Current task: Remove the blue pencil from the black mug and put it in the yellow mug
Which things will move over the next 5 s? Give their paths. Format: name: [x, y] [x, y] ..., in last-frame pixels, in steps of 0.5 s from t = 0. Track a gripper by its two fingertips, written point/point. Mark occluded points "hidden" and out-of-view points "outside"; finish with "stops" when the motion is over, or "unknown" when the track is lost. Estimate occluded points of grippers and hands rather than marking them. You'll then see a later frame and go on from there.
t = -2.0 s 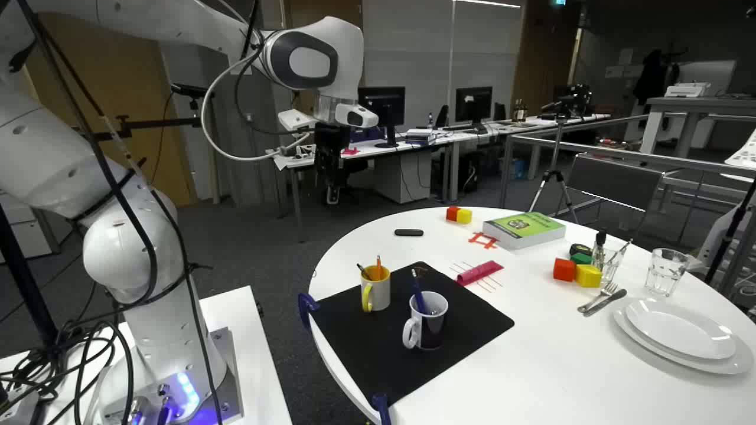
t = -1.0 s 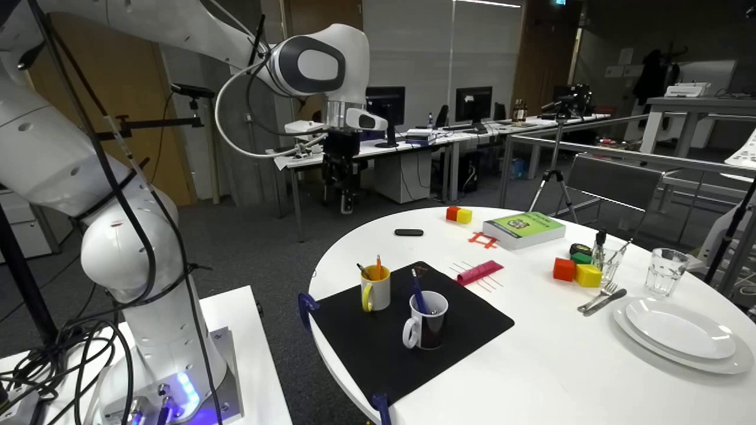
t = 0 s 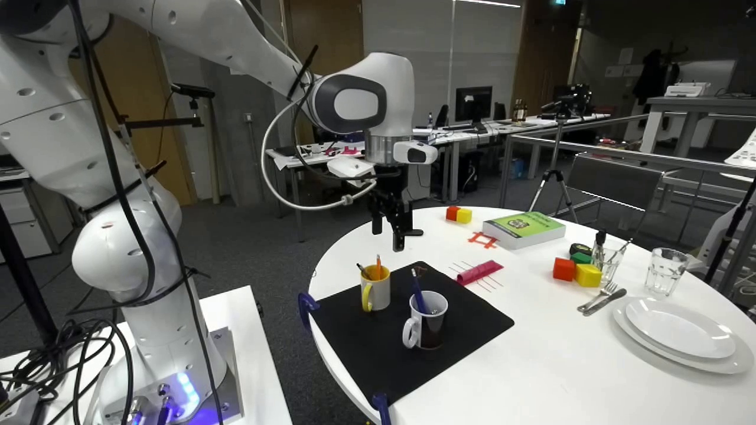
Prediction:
gripper: [399, 251]/[379, 235] [402, 256]/[381, 240] [421, 249]/[394, 238] [444, 242]/[408, 240] [441, 254]/[403, 251] [439, 257]/[401, 254] [435, 246]/[397, 245] [436, 259]/[398, 261] [440, 269]/[404, 269] [441, 276]/[405, 276] [436, 281]/[413, 281]

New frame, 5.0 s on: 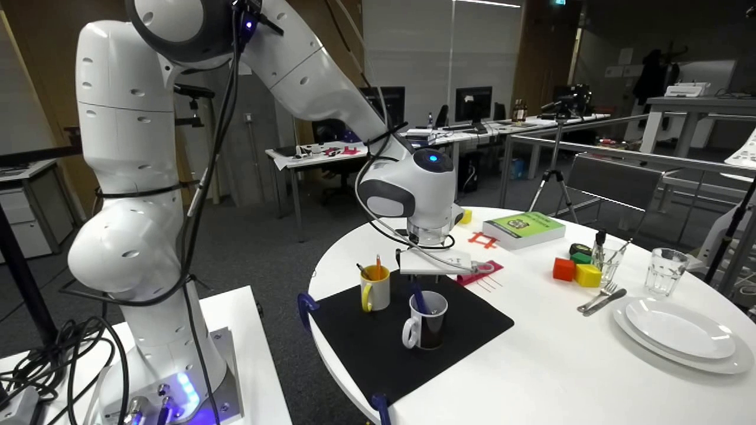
blue pencil: [421, 300] [425, 301] [430, 296] [436, 282] [425, 256] [421, 232] [408, 224] [387, 225] [379, 230] [374, 238] [373, 247]
gripper: [436, 281]/[413, 281] [427, 281]/[424, 281] [432, 277]/[430, 277] [437, 260]/[435, 261] [428, 230]/[425, 230] [424, 203]/[421, 203] [412, 196]/[409, 196] [391, 198]/[388, 198] [386, 200]/[383, 200] [380, 210]/[378, 210] [375, 222]/[373, 222]

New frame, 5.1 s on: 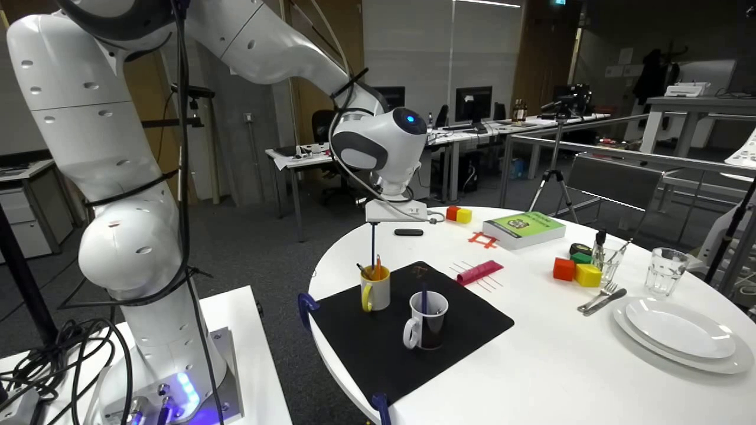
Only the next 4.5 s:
blue pencil: [373, 248] [376, 252] [376, 258] [373, 264] [368, 270] stops
gripper: [376, 224]/[373, 224] [375, 231]/[372, 232] [373, 237]/[370, 237] [368, 243]/[366, 244] [370, 249]/[362, 252] [379, 244]/[356, 253] [391, 237]/[360, 242] [394, 229]/[359, 230] [396, 208]/[360, 210] [393, 199]/[359, 198]

